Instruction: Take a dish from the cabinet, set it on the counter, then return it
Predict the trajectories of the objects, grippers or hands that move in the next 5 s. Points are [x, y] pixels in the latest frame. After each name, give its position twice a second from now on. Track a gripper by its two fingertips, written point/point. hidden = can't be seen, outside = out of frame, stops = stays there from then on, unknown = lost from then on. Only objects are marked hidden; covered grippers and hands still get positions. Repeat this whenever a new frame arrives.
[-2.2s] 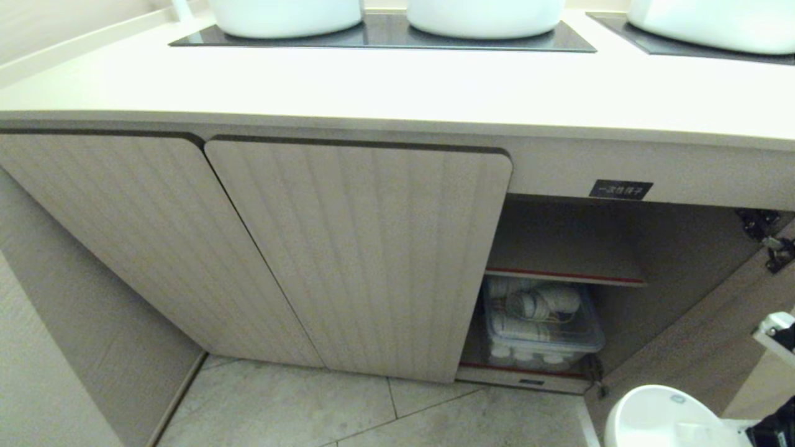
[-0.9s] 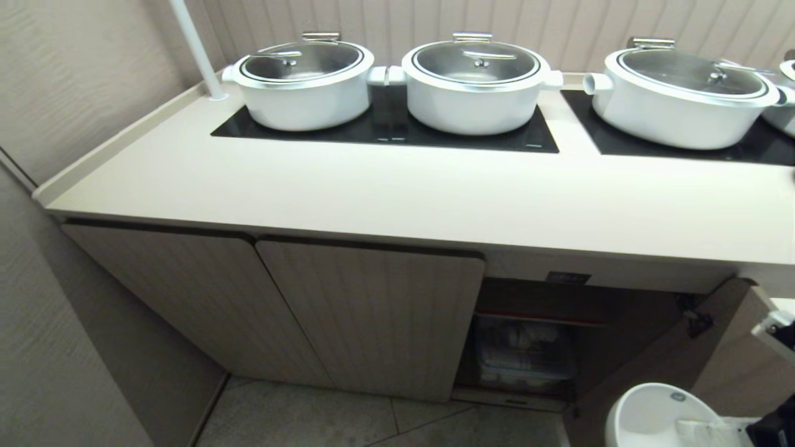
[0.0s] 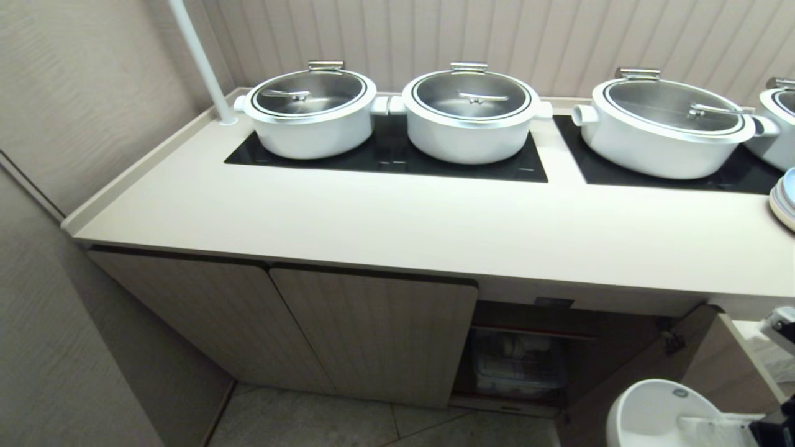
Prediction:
small white bowl: [671, 438] [672, 437] [673, 441] [675, 442] [676, 446] [675, 441] [669, 429] [661, 414] [650, 395] [616, 346] [585, 301]
robot's right gripper: [683, 423]/[688, 421] [684, 422]/[689, 419] [686, 427]/[691, 425] [688, 430]/[693, 427] [689, 434]/[694, 431] [688, 428]/[693, 426] [688, 413]/[694, 411] [680, 405]/[685, 403] [656, 372]/[661, 371] [624, 335]/[629, 334] [597, 295]/[602, 296]

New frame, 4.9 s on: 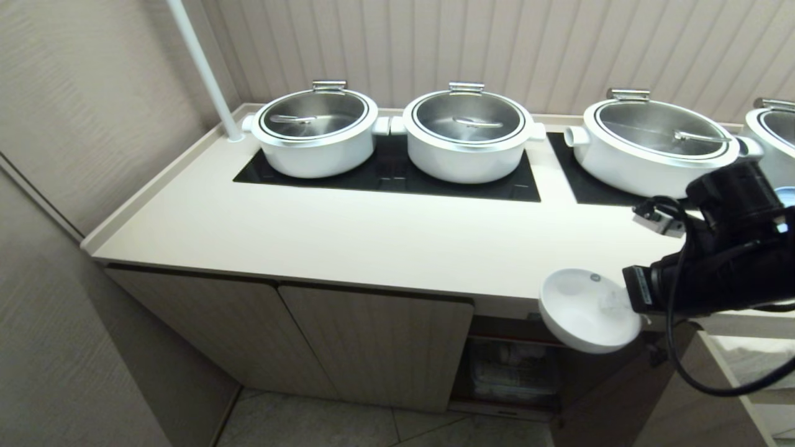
small white bowl: [591, 310] [569, 276] [548, 246] [544, 243] stops
robot's right gripper: [604, 305]/[609, 305] [579, 267]/[584, 269] [570, 248]/[575, 250] [564, 250]/[569, 252] [563, 249]/[568, 251] [562, 249]/[567, 251] [550, 246]/[579, 258] [546, 241]/[588, 257] [545, 241]/[593, 258] [539, 235]/[590, 251] [540, 231]/[593, 242]

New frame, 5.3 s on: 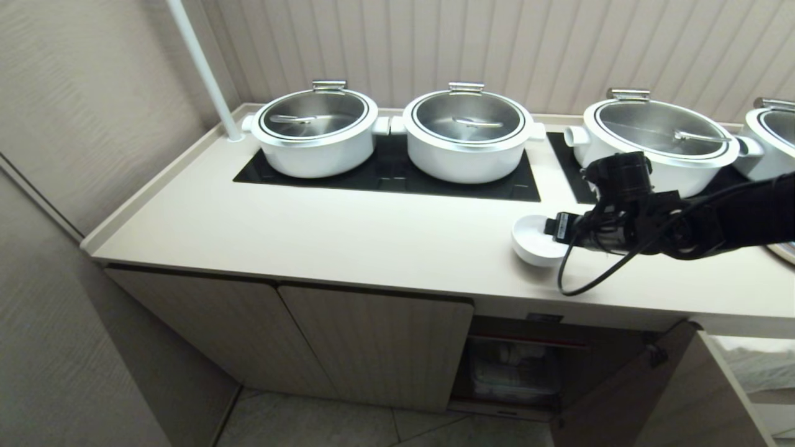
robot's right gripper: [540, 229]/[594, 238] [543, 228]/[598, 234] [554, 232]/[595, 236] [580, 238]/[583, 239] [592, 247]/[594, 247] [613, 245]/[616, 245] [664, 337]/[667, 337] [728, 436]/[731, 436] outside outside outside

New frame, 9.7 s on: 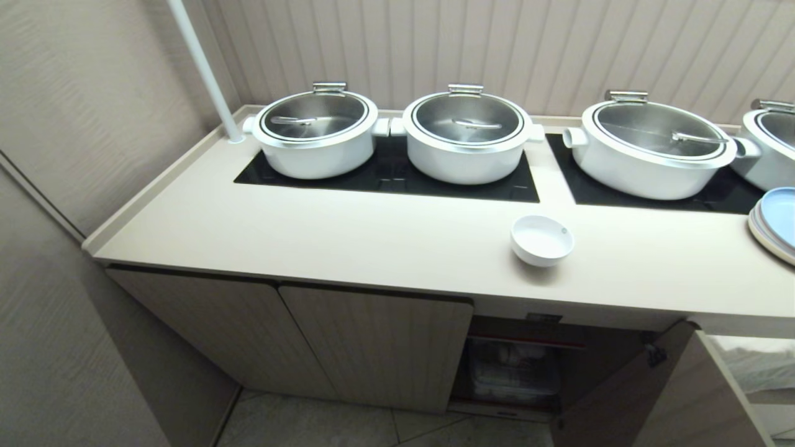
robot's right gripper: outside outside outside [744, 270]/[747, 270] [671, 252]/[673, 252] [624, 229]/[626, 229] [591, 219]/[593, 219] [571, 223]/[573, 223] [569, 232]/[571, 232] [561, 233]/[585, 233] [555, 231]/[595, 230]

